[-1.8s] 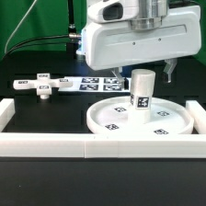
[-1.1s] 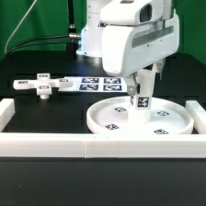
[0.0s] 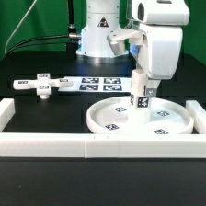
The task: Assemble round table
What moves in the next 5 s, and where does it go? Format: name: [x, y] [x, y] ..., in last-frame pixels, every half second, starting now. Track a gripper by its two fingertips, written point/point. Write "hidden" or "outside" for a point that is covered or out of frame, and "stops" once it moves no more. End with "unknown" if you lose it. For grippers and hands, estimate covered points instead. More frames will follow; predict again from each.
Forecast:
gripper: [149, 95]/[142, 84] [150, 96]/[136, 85] [147, 93]/[138, 87] [143, 94]/[141, 86] [139, 93]/[145, 87] [135, 92]/[150, 88] [130, 91]/[152, 90] [130, 90]/[152, 91] [133, 88]/[150, 93] [139, 87]/[146, 94] [139, 86]/[147, 96]

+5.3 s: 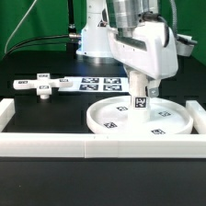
gripper: [135, 86]/[151, 95] [127, 89]/[156, 93] [124, 89]/[160, 88] [124, 92]/[158, 86] [132, 93]/[158, 85] [135, 94]/[152, 84] [137, 95]/[145, 84] [138, 93]/[141, 86] [136, 93]/[144, 86] [133, 92]/[148, 87] [129, 90]/[151, 88]

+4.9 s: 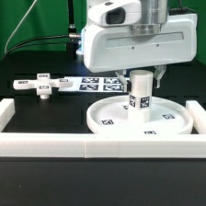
white round tabletop: [140, 118] [140, 118] [140, 119] [135, 119] [133, 119] [132, 119] [131, 119] stops
white cylindrical table leg: [141, 93] [141, 94] [141, 94] [135, 94] [134, 94] [132, 94] [131, 94] stops
gripper: [130, 91]/[150, 88] [130, 89]/[152, 89] [124, 88]/[157, 88] [111, 76]/[146, 73] [110, 77]/[145, 74] [85, 79]/[116, 74] [77, 81]/[102, 74] [45, 79]/[71, 72] [35, 79]/[59, 72] [30, 80]/[54, 72] [30, 86]/[51, 78]

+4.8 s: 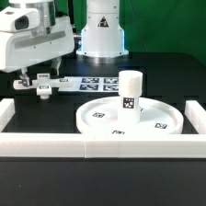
white cross-shaped table base: [43, 85] [43, 85] [43, 85] [45, 85] [60, 78] [80, 64] [101, 50] [118, 39] [124, 40] [132, 47] [130, 52]
gripper: [29, 84]/[51, 76] [32, 88]/[52, 79] [31, 89]/[52, 81] [37, 89]/[51, 83] [55, 82]/[71, 76] [92, 57]/[109, 52] [95, 54]/[112, 49] [109, 43]/[126, 36] [114, 44]/[131, 37] [124, 52]/[138, 44] [123, 57]/[136, 50]

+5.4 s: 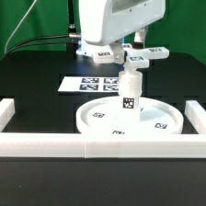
white round tabletop: [130, 119] [130, 119] [129, 119] [128, 118] [129, 117] [129, 117] [129, 117] [131, 117] [137, 118] [140, 118] [141, 120]
white cylindrical table leg: [130, 94] [130, 94] [129, 93] [129, 93] [129, 93] [129, 93] [129, 93] [131, 93] [137, 93] [140, 93] [142, 94]
white cross-shaped table base: [131, 56] [131, 56] [130, 57] [130, 61] [130, 64] [130, 66] [130, 66] [132, 66] [137, 66] [141, 66] [144, 67]
gripper: [123, 61]/[136, 53] [123, 61]/[136, 54] [123, 60]/[136, 53] [122, 66]/[136, 58] [122, 70]/[135, 62] [122, 70]/[135, 62] [121, 70]/[136, 62] [120, 68]/[144, 64] [126, 67]/[151, 66] [129, 66]/[153, 67] [136, 66]/[153, 69]

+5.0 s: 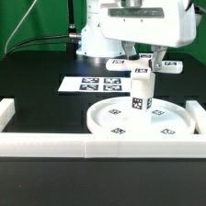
gripper: [136, 66]/[153, 69] [142, 66]/[144, 71] [146, 65]/[141, 71] [149, 53]/[146, 59] [146, 55]/[156, 60] [142, 57]/[168, 59] [136, 61]/[172, 58] [140, 64]/[179, 60] [140, 68]/[173, 60] [144, 69]/[165, 60] [140, 70]/[151, 61]

